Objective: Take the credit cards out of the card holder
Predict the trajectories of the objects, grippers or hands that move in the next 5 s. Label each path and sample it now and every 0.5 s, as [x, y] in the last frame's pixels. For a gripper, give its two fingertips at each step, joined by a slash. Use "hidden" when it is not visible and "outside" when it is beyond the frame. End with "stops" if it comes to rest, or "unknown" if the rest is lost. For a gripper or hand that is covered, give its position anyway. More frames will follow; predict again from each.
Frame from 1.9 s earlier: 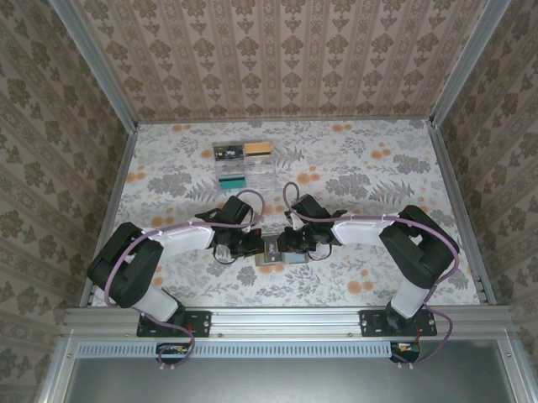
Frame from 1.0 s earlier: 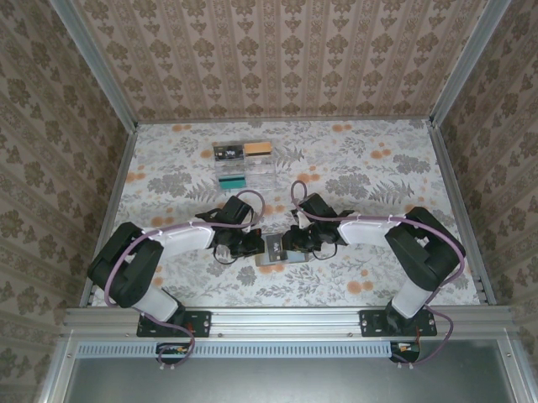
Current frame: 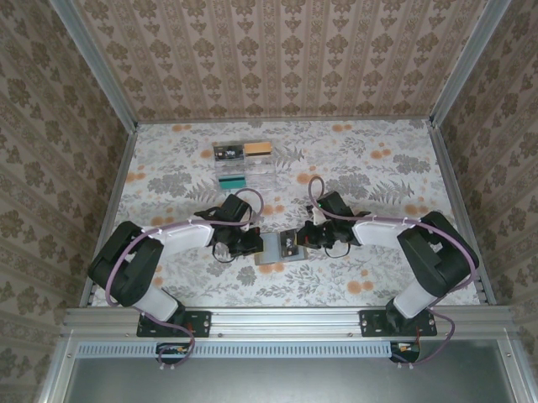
black VIP credit card: [289, 243] [292, 226] [292, 210] [282, 198] [280, 199] [268, 196] [253, 190] hidden hidden hidden hidden
robot's left gripper: [261, 250]/[261, 250] [256, 232]/[266, 229] [259, 205]/[269, 199] [271, 201]/[276, 196] [275, 197]/[275, 197] [263, 195]/[263, 195] [239, 185]/[240, 185] [222, 163]/[222, 163] [223, 160]/[223, 160] [227, 150]/[227, 150] [228, 155]/[228, 155]
robot's right gripper: [296, 242]/[297, 242] [302, 232]/[302, 232] [299, 210]/[299, 210] [290, 198]/[290, 198] [289, 198]/[290, 198] [290, 194]/[305, 203] [297, 193]/[315, 200] [303, 188]/[322, 195] [306, 186]/[325, 193] stops

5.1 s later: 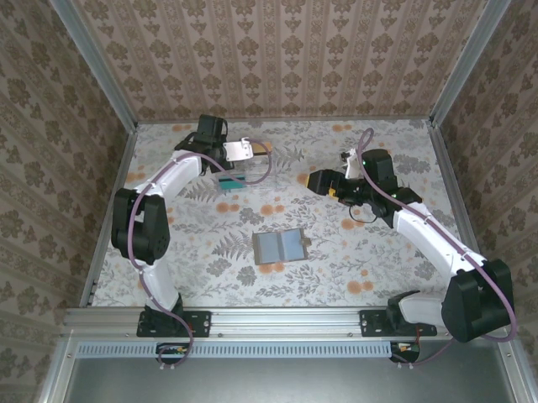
robot's left gripper: [228, 155]/[228, 155] [228, 154]/[228, 155] [226, 149]/[227, 154] [224, 143]/[226, 151] [218, 122]/[233, 148] [175, 112]/[208, 119] [185, 182]/[208, 176] [234, 232]/[246, 227] [254, 240]/[262, 236] [254, 247]/[261, 244] [259, 245]/[269, 241]
robot's right gripper: [307, 182]/[325, 190] [307, 182]/[325, 191] [307, 182]/[325, 191] [306, 182]/[325, 191] [306, 183]/[324, 192] [294, 206]/[316, 208] [293, 232]/[308, 230] [298, 250]/[306, 248] [294, 254]/[299, 253] stops

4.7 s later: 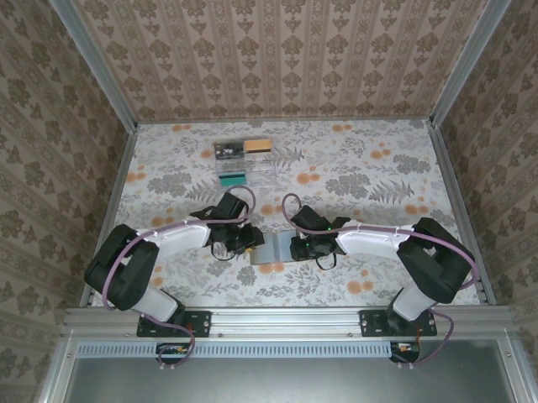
robot's left gripper: [254, 247]/[262, 244] [262, 245]/[273, 240] [274, 238]/[284, 233] [284, 235]/[294, 231] [257, 239]/[257, 239] [256, 247]/[256, 247] stops
robot's right gripper: [295, 253]/[300, 253] [295, 253]/[300, 252] [295, 252]/[301, 251] [304, 238]/[311, 238] [287, 241]/[290, 241] [275, 245]/[280, 246] [273, 247]/[277, 248] [276, 246]/[276, 246] [282, 244]/[282, 244] [278, 244]/[282, 245] [274, 245]/[277, 246]

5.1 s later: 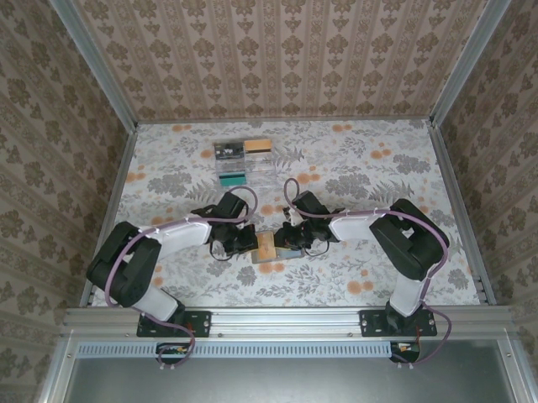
orange credit card: [266, 246] [268, 246] [269, 245] [272, 244] [281, 240] [290, 232] [292, 211] [288, 198] [288, 195] [287, 196] [257, 178]
robot's left gripper: [255, 248]/[255, 248] [255, 248]/[256, 248] [254, 249]/[254, 249] [255, 249]/[255, 249] [255, 249]/[255, 249] [254, 244]/[255, 244] [253, 204]/[263, 199] [275, 196]/[280, 192] [281, 193]/[281, 193] [280, 193]/[280, 193] [254, 175]/[254, 175]
robot's right gripper: [274, 245]/[276, 246] [274, 246]/[275, 246] [278, 243]/[278, 243] [275, 245]/[278, 245] [284, 242]/[284, 242] [297, 233]/[297, 233] [300, 208]/[300, 208] [294, 198]/[294, 199] [297, 197]/[297, 197] [292, 195]/[309, 201] [302, 195]/[323, 200]

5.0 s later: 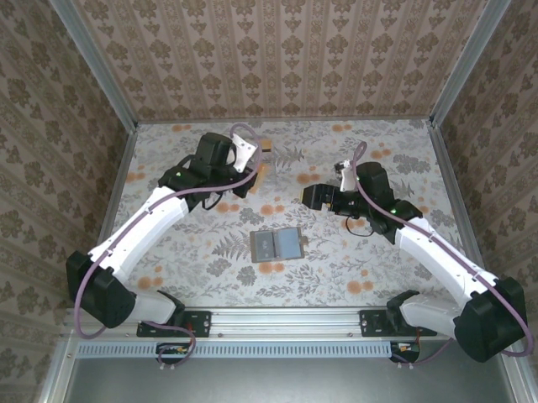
orange credit card: [257, 178] hidden hidden hidden hidden hidden hidden hidden hidden hidden [257, 144]
robot's left gripper: [255, 176]/[255, 176] [248, 152]/[248, 152] [257, 141]/[257, 141] [259, 143]/[259, 143] [257, 146]/[257, 146] [258, 149]/[258, 149] [258, 143]/[260, 149] [254, 135]/[256, 143] [252, 132]/[255, 141] [238, 107]/[252, 119] [234, 187]/[245, 187]
robot's right gripper: [302, 195]/[323, 200] [308, 187]/[330, 191] [312, 185]/[334, 190] [313, 182]/[336, 187] [312, 183]/[335, 189] [311, 185]/[333, 191] [310, 184]/[332, 191] [310, 184]/[331, 191] [310, 184]/[331, 192] [307, 189]/[326, 194] [292, 219]/[303, 220]

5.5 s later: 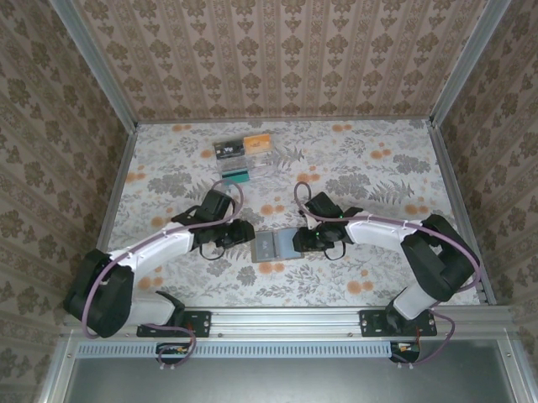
robot's left gripper: [244, 239]/[253, 235] [254, 241]/[261, 239] [255, 246]/[262, 243] [259, 245]/[269, 241] [264, 244]/[274, 240] [272, 239]/[280, 235] [255, 238]/[265, 235] [254, 245]/[263, 242] [257, 246]/[267, 242] [266, 242]/[275, 238] [277, 234]/[287, 231]

